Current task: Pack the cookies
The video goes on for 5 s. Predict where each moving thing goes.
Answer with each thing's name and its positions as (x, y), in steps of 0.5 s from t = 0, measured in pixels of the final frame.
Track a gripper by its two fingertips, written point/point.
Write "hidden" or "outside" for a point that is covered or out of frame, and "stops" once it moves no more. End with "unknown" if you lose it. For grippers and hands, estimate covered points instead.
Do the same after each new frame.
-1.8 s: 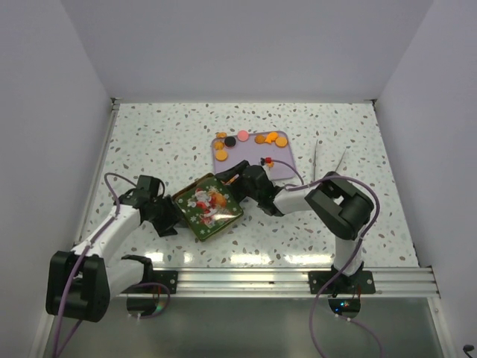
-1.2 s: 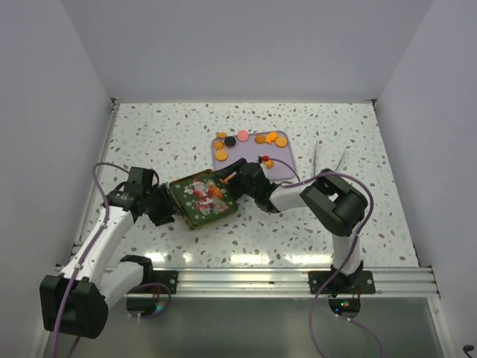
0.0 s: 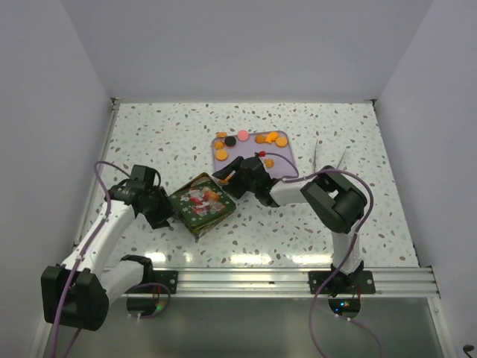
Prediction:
green Santa tin lid: (202, 204) (202, 204) (202, 204) (202, 204) (198, 207) (194, 214) (195, 214) (198, 208) (198, 210) (198, 214) (198, 214)
robot's left gripper: (169, 224)/(179, 218) (170, 216)/(178, 211) (175, 217)/(183, 211) (186, 215)/(194, 211) (189, 219)/(197, 214) (190, 220)/(197, 215) (200, 209)/(207, 205) (205, 201)/(211, 197) (205, 195)/(211, 192) (203, 192)/(209, 189) (201, 181)/(210, 176)
robot's right gripper: (214, 174)/(223, 186) (227, 168)/(237, 180) (234, 188)/(244, 197) (233, 205)/(241, 212) (232, 208)/(239, 214) (224, 208)/(231, 214) (215, 197)/(225, 202) (218, 202)/(226, 205) (221, 223)/(223, 223) (214, 218)/(217, 218) (206, 241)/(209, 240)

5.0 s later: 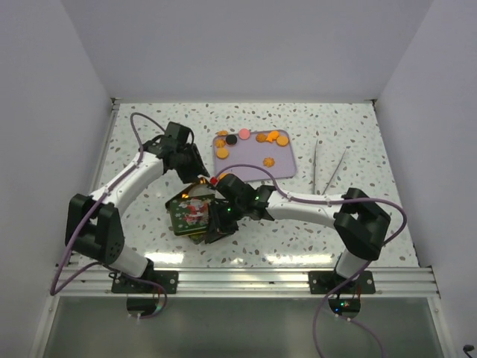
green Santa tin lid: (198, 214) (198, 215) (198, 216) (198, 216) (195, 214) (195, 210) (196, 207) (198, 205) stops
robot's left gripper: (200, 180)/(209, 175) (186, 208)/(196, 203) (186, 209)/(195, 204) (188, 211)/(197, 206) (192, 216)/(201, 211) (195, 210)/(204, 205) (198, 203)/(207, 198) (210, 187)/(218, 183) (213, 178)/(221, 174) (210, 170)/(217, 166) (209, 182)/(212, 180)
robot's right gripper: (206, 241)/(209, 241) (201, 238)/(203, 238) (200, 239)/(202, 239) (202, 242)/(204, 242) (204, 240)/(207, 240) (209, 229)/(212, 229) (214, 222)/(217, 222) (222, 211)/(225, 211) (203, 220)/(205, 218) (222, 200)/(222, 200) (228, 210)/(228, 210)

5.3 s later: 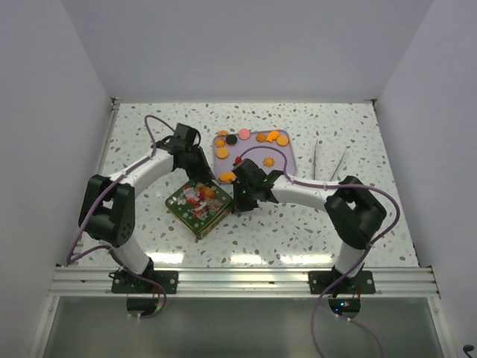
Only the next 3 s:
robot's left gripper: (211, 179)/(214, 178) (207, 156)/(216, 152) (142, 164)/(167, 154) (117, 203)/(141, 189) (125, 194)/(149, 183) (136, 179)/(161, 175) (136, 177)/(161, 173)
robot's right gripper: (233, 212)/(233, 212) (231, 195)/(251, 191) (278, 198)/(301, 190) (295, 203)/(322, 198) (297, 205)/(325, 201) (293, 206)/(321, 202) (288, 201)/(316, 198)

